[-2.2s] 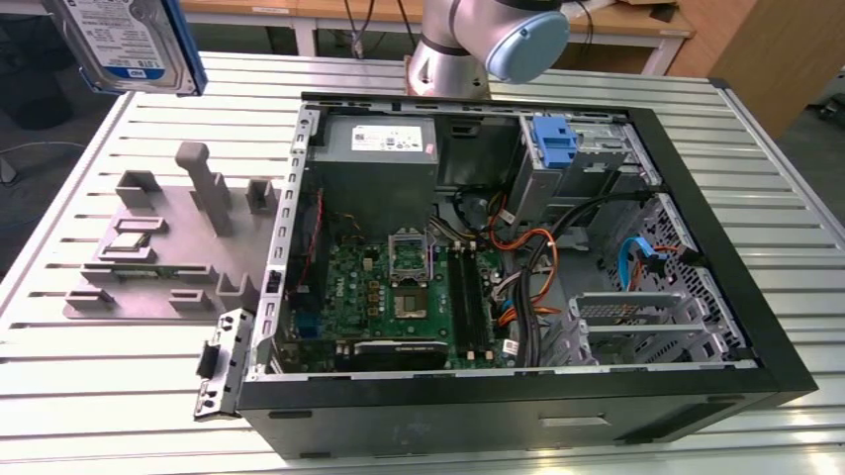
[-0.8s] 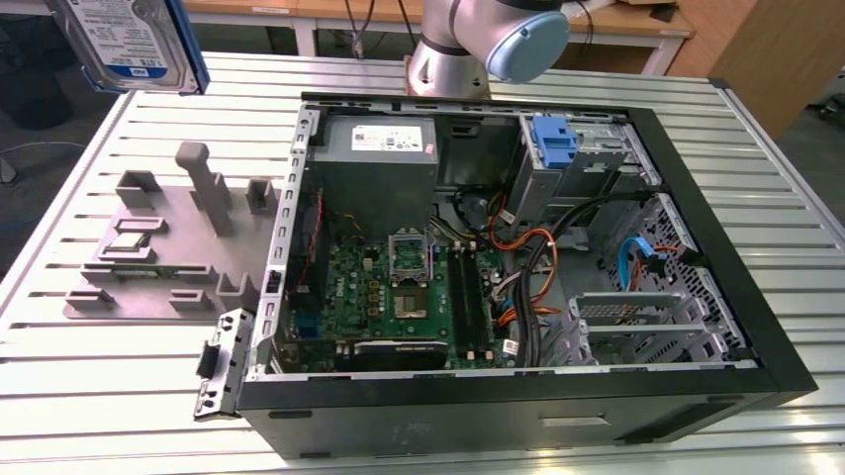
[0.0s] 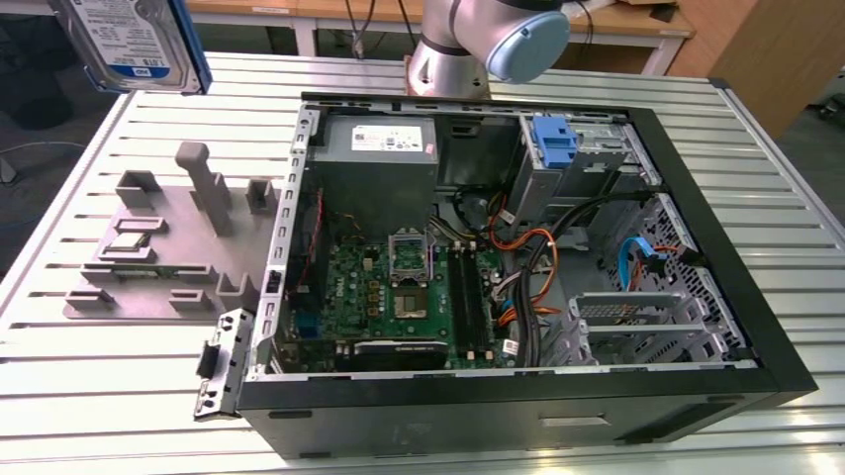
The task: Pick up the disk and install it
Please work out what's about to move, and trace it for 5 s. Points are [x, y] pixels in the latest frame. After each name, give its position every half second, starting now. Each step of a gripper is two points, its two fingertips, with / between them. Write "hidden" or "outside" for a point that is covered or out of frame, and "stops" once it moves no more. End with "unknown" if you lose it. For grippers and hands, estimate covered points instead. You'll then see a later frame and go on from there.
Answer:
hard disk in blue caddy: [127, 24] [135, 24] [143, 24] [152, 25] [156, 25] [159, 26] [161, 28] [162, 29] [165, 29] [171, 29] [180, 29]

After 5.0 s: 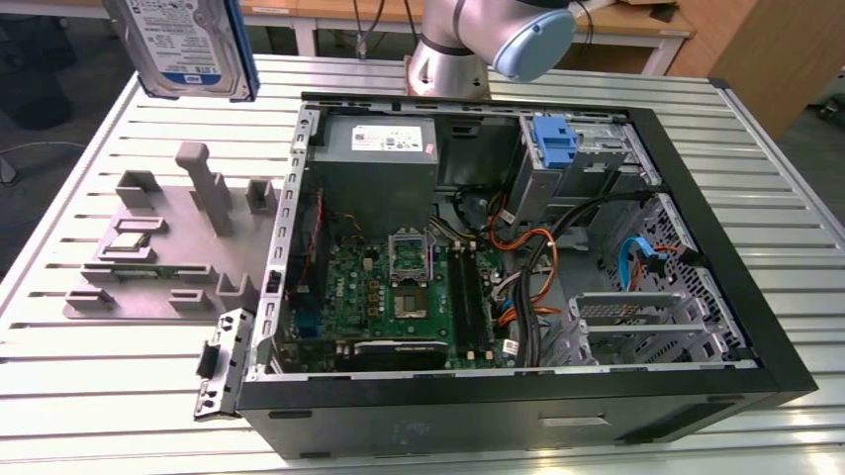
hard disk in blue caddy: [180, 29] [189, 29] [199, 29] [213, 29] [232, 29] [254, 30] [276, 30] [300, 31] [325, 32] [349, 33] [369, 33]

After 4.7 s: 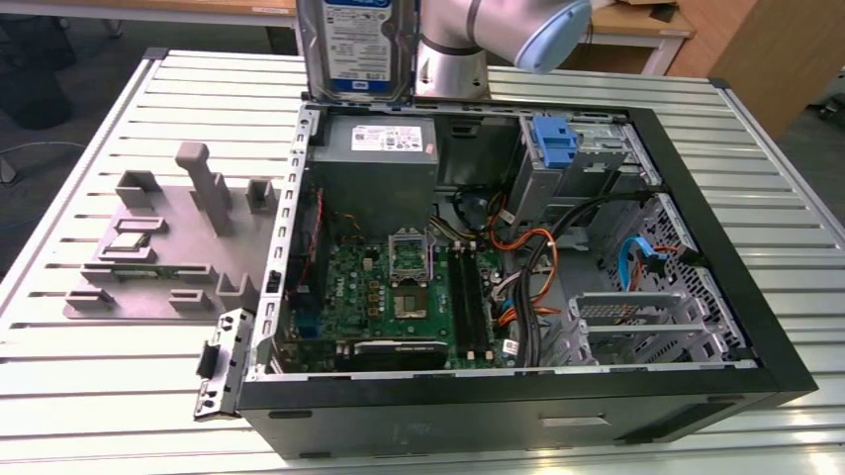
hard disk in blue caddy: [358, 33] [377, 33] [396, 34] [415, 34] [429, 34] [432, 35] [436, 39] [440, 44] [444, 49] [448, 54] [453, 59]
gripper: outside outside outside outside outside outside outside outside outside/[454, 5] outside/[459, 11] [461, 1]/[462, 16]

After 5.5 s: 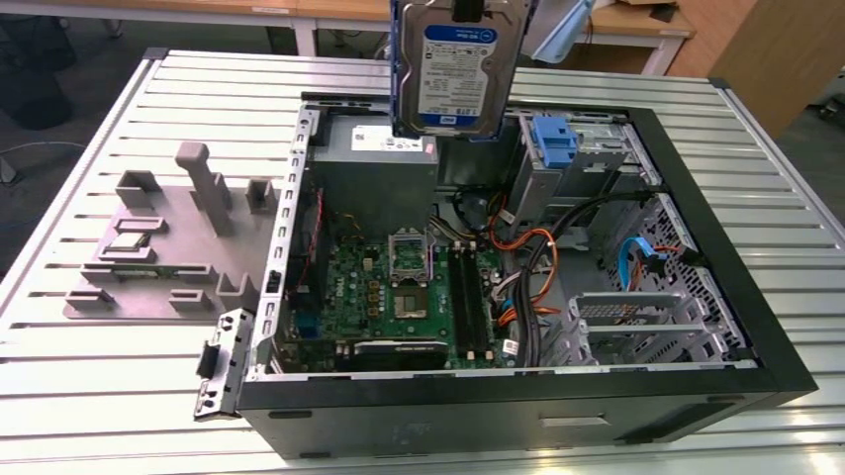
hard disk in blue caddy: [457, 65] [460, 71] [463, 76] [466, 82] [469, 88] [472, 95] [476, 102] [481, 110] [482, 112] stops
gripper: [464, 5]/[466, 21] [467, 10]/[469, 26] [471, 16]/[473, 33] [474, 23]/[476, 40] [477, 29]/[480, 47] [480, 36]/[483, 54] [484, 43]/[487, 62] [488, 49]/[492, 69] [491, 52]/[494, 72] stops

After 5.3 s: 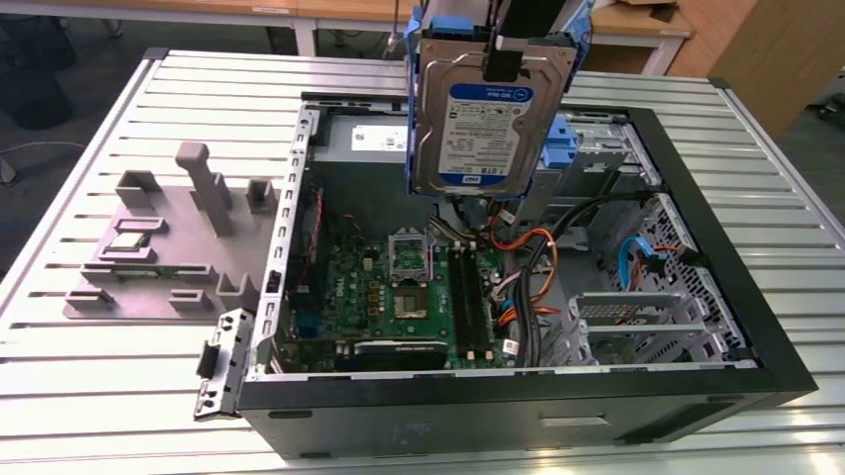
hard disk in blue caddy: [487, 119] [489, 122] [490, 124] [491, 124] [494, 129] [498, 137] [504, 147] [509, 160] [513, 169] [516, 172] [523, 173]
gripper: [494, 58]/[498, 78] [496, 61]/[500, 82] [496, 62]/[500, 83] [497, 63]/[501, 84] [501, 68]/[505, 90] [507, 77]/[511, 100] [512, 87]/[517, 111] [518, 98]/[523, 123] [523, 108]/[529, 135] [524, 109]/[530, 135] [535, 109]/[542, 136]

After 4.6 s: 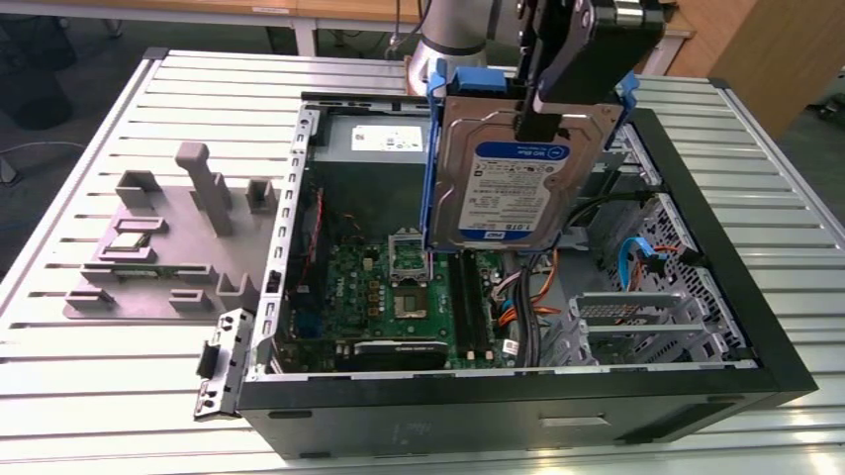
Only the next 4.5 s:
hard disk in blue caddy: [516, 173] [524, 173] [532, 174] [540, 174] [548, 175] [554, 176] [560, 177] [567, 178] stops
gripper: [525, 109]/[531, 136] [537, 110]/[543, 136] [554, 110]/[562, 136] [554, 110]/[562, 136] [555, 110]/[562, 136] [569, 111]/[578, 137] [580, 114]/[589, 140] stops

